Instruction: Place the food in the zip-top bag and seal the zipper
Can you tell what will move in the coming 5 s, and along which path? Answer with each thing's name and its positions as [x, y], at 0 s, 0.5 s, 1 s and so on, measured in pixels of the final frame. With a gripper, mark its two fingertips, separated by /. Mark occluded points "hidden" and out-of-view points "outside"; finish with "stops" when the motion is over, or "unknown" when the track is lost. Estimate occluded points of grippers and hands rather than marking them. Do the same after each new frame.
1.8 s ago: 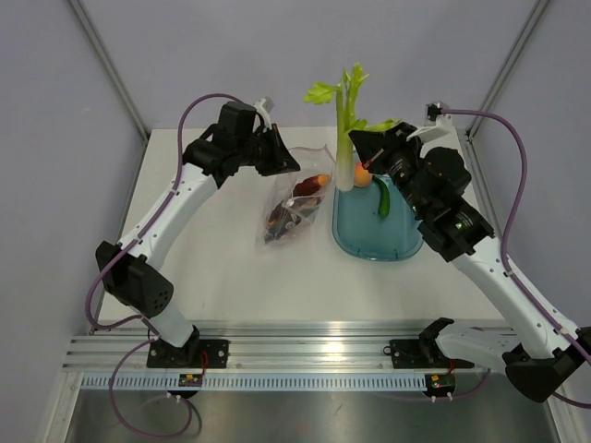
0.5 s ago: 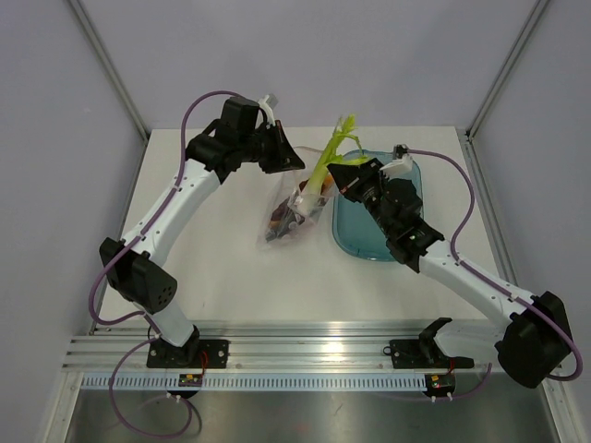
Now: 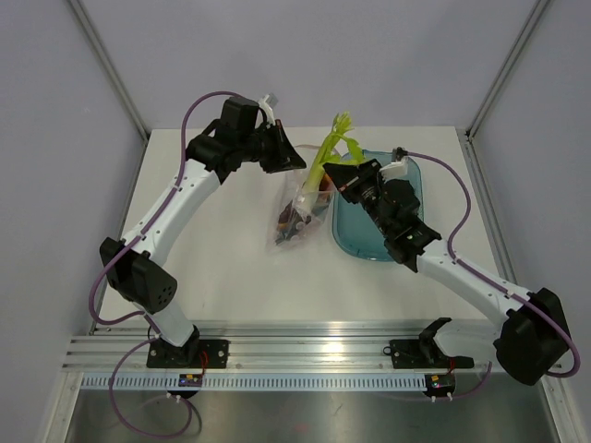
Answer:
green celery stalk: [319, 166] [316, 183] [319, 197] [328, 198] [325, 193] [317, 183] [307, 163] [280, 170] [275, 182] [285, 184] [288, 191]
clear zip-top bag: [303, 197] [294, 198] [292, 199] [296, 196] [296, 193] [295, 190] [296, 182] [284, 181] [286, 189] [284, 183] [283, 182]
dark red and orange food slice: [306, 198] [293, 202] [289, 204] [298, 202] [298, 200] [297, 197] [302, 189] [292, 185] [293, 186] [290, 188] [288, 189]
grey toy fish: [297, 221] [284, 223] [277, 225] [279, 220] [281, 219] [285, 219] [297, 212] [287, 209] [291, 217] [288, 214] [282, 212]
robot's left gripper: [305, 164]/[305, 164] [306, 171]/[306, 171] [305, 171]/[305, 171] [302, 166]/[302, 166] [303, 167]/[303, 167] [301, 168]/[301, 168] [278, 156]/[278, 156] [264, 163]/[264, 163] [263, 167]/[263, 167] [260, 143]/[260, 143] [268, 181]/[268, 181]
robot's right gripper: [326, 166]/[326, 166] [319, 194]/[319, 194] [332, 193]/[345, 200] [359, 207]/[374, 217] [339, 202]/[356, 213] [332, 197]/[339, 203] [318, 163]/[318, 163] [298, 187]/[298, 187] [309, 175]/[309, 175] [318, 163]/[318, 163] [312, 192]/[312, 192]

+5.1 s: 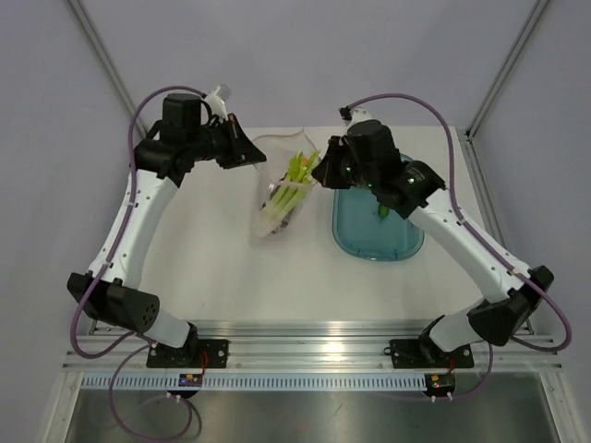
green celery stalk: [287, 194] [287, 209] [284, 218] [294, 219] [303, 220] [304, 220] [306, 219] [303, 220] [299, 223] [294, 226] [291, 232]
clear zip-top bag: [284, 183] [284, 196] [286, 208] [294, 207] [302, 205] [304, 205] [304, 205] [302, 206] [298, 208] [295, 212] [290, 217]
dark red and orange food slice: [288, 188] [282, 196] [279, 212] [287, 214] [296, 217] [297, 217] [297, 217] [295, 216] [292, 215] [288, 216] [285, 221]
grey toy fish: [281, 212] [275, 221] [272, 230] [282, 232] [292, 234] [293, 234] [294, 234] hidden hidden hidden hidden
robot's left gripper: [265, 157]/[265, 157] [272, 169]/[272, 169] [292, 182]/[292, 182] [299, 181]/[299, 181] [299, 180]/[299, 180] [300, 181]/[300, 181] [301, 181]/[301, 181] [301, 181]/[301, 181] [301, 183]/[301, 183] [305, 191]/[305, 191] [305, 190]/[305, 190]
robot's right gripper: [314, 174]/[314, 174] [320, 189]/[320, 189] [322, 210]/[322, 210] [335, 199]/[349, 201] [334, 198]/[349, 200] [338, 197]/[349, 199] [337, 196]/[348, 198] [332, 196]/[343, 197] [338, 205]/[338, 205] [315, 196]/[315, 196] [301, 202]/[301, 202]

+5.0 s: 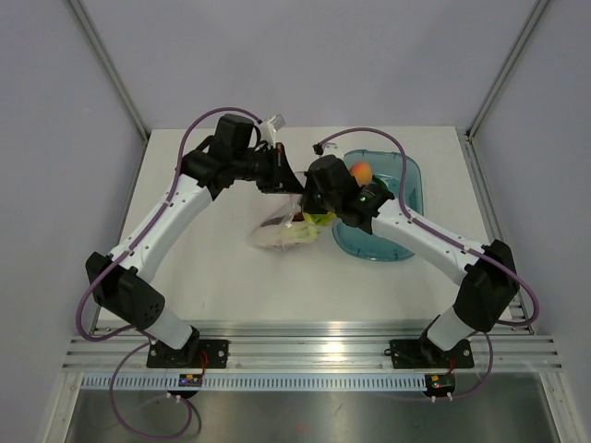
green celery stalk: [291, 232] [298, 242] [308, 236] [311, 231] [310, 229] [303, 177] [279, 183] [272, 191] [281, 192] [282, 226] [280, 221]
clear zip-top bag: [290, 217] [295, 226] [301, 225] [303, 224] [302, 223] [297, 179] [280, 183] [277, 183] [285, 183] [293, 227] [292, 221]
dark red and orange food slice: [285, 221] [283, 230] [292, 230] [295, 230] [295, 230] [309, 180] [289, 183] [283, 189] [297, 196] [303, 235] [301, 231]
grey toy fish: hidden [283, 247] [290, 250] [292, 250] [292, 250] [309, 204] [297, 200] [292, 202] [300, 210] [302, 258] [299, 252]
robot's left gripper: [305, 190]/[305, 190] [309, 194]/[309, 194] [310, 193]/[310, 193] [311, 194]/[311, 194] [311, 194]/[311, 194] [281, 150]/[281, 150] [255, 190]/[266, 187] [253, 179]/[262, 177] [267, 168]/[267, 168] [258, 171]/[274, 168] [262, 179]/[265, 179]
robot's right gripper: [301, 202]/[301, 202] [311, 201]/[311, 201] [322, 176]/[339, 178] [342, 195]/[360, 201] [339, 204]/[339, 204] [315, 149]/[315, 149] [288, 204]/[288, 204] [284, 183]/[284, 183] [287, 174]/[287, 174] stops

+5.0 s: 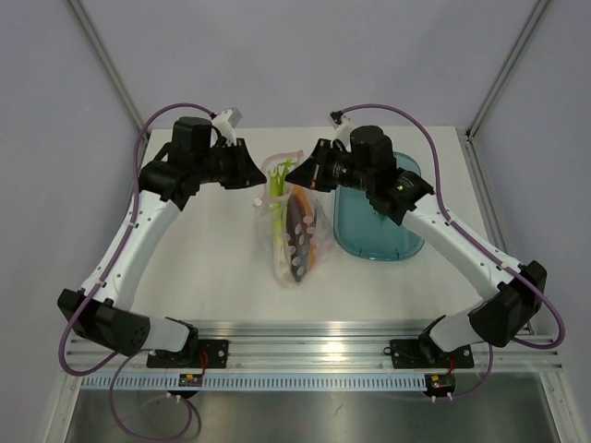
green celery stalk: [280, 221] [278, 225] [279, 229] [280, 229] [280, 231] [279, 229] [277, 220] [283, 217] [289, 219] [293, 217] [298, 214]
clear zip-top bag: [292, 221] [291, 225] [292, 228] [293, 230] [293, 230] [292, 228] [286, 221] [285, 216] [288, 216] [293, 214] [301, 210]
dark red and orange food slice: [301, 231] [300, 234] [302, 237] [303, 239] [304, 240] [301, 237] [296, 230] [293, 223] [294, 220] [298, 219] [304, 216]
grey toy fish: [298, 251] [299, 254] [302, 258] [303, 259] [304, 261] [303, 257] [297, 247] [298, 236] [302, 233] [305, 234] [308, 233]
robot's left gripper: [263, 179]/[265, 178] [277, 168]/[277, 168] [288, 187]/[288, 187] [258, 163]/[265, 164] [257, 191]/[263, 190] [262, 188]/[262, 188] [266, 182]/[266, 182] [275, 179]/[275, 179] [280, 181]/[280, 181] [281, 177]/[286, 177] [245, 159]/[272, 167]
robot's right gripper: [287, 178]/[287, 178] [285, 183]/[285, 183] [285, 186]/[285, 186] [286, 187]/[286, 187] [289, 189]/[289, 189] [288, 188]/[288, 188] [284, 182]/[284, 182] [290, 188]/[306, 187] [303, 163]/[322, 162] [313, 169]/[313, 169] [324, 160]/[324, 160]

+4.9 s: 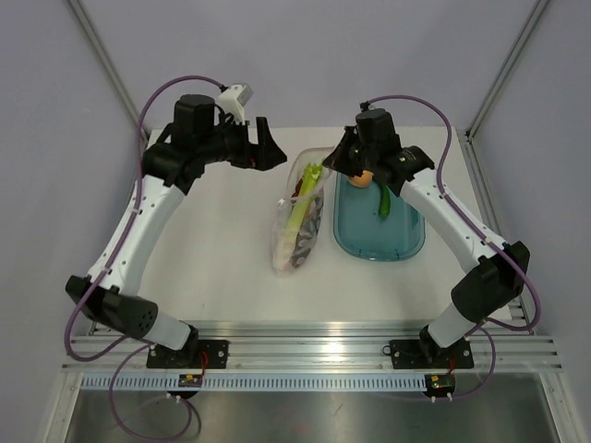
green celery stalk: [297, 215] [299, 212] [301, 211] [300, 211] [294, 225] [295, 236] [297, 246] [296, 238] [297, 247] stops
clear zip-top bag: [300, 211] [303, 207] [304, 205] [303, 205] [296, 219] [296, 229] [297, 239] [296, 233] [298, 240] stops
dark red and orange food slice: [304, 217] [305, 214] [305, 213] [304, 214] [300, 234] [294, 249] [288, 262] [285, 256] [287, 264] [284, 258] [282, 261]
grey toy fish: [307, 234] [309, 231] [310, 229] [309, 230] [301, 247] [289, 258] [278, 268] [274, 262] [276, 269] [273, 262] [271, 266]
robot's left gripper: [260, 152]/[286, 157] [242, 203]/[265, 219] [270, 225]/[291, 244] [281, 218]/[294, 226] [281, 204]/[281, 204] [277, 197]/[277, 197] [278, 200]/[278, 200] stops
robot's right gripper: [325, 163]/[325, 163] [322, 156]/[322, 156] [320, 156]/[320, 156] [318, 156]/[318, 156] [318, 172]/[318, 172] [326, 178]/[344, 175] [295, 186]/[309, 166] [279, 199]/[285, 180] [274, 199]/[275, 191] [271, 199]/[273, 190] [273, 194]/[273, 193]

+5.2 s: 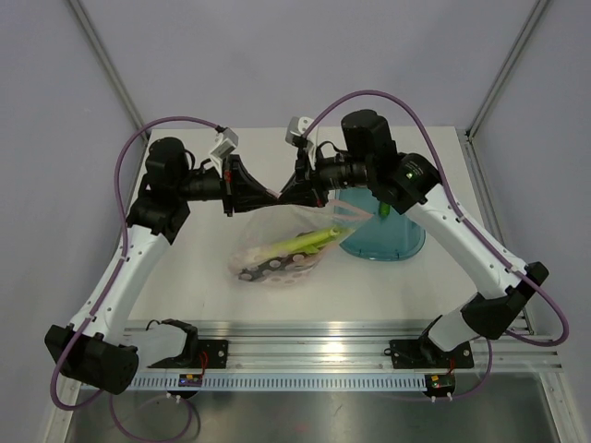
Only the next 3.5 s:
green celery stalk: [295, 245] [279, 237] [265, 223] [264, 218] [265, 186] [260, 249] [261, 254] [262, 255]
clear zip-top bag: [294, 240] [276, 227] [261, 211] [261, 207] [262, 177] [264, 260] [265, 269] [266, 268]
dark red and orange food slice: [281, 263] [271, 249] [258, 235] [260, 232] [267, 198] [262, 234] [265, 236] [266, 236]
grey toy fish: [271, 268] [258, 250] [245, 234] [244, 232] [256, 198] hidden hidden hidden
robot's left gripper: [278, 198]/[278, 198] [250, 174]/[250, 174] [241, 163]/[241, 163] [240, 158]/[240, 158] [232, 128]/[232, 129] [216, 139]/[234, 157] [233, 175]/[254, 182] [210, 213]/[241, 212]
robot's right gripper: [279, 199]/[279, 198] [300, 218]/[301, 217] [328, 230]/[328, 229] [325, 220]/[325, 219] [304, 168]/[305, 167] [321, 210]/[349, 195] [350, 203]/[382, 205] [380, 214]/[413, 224]

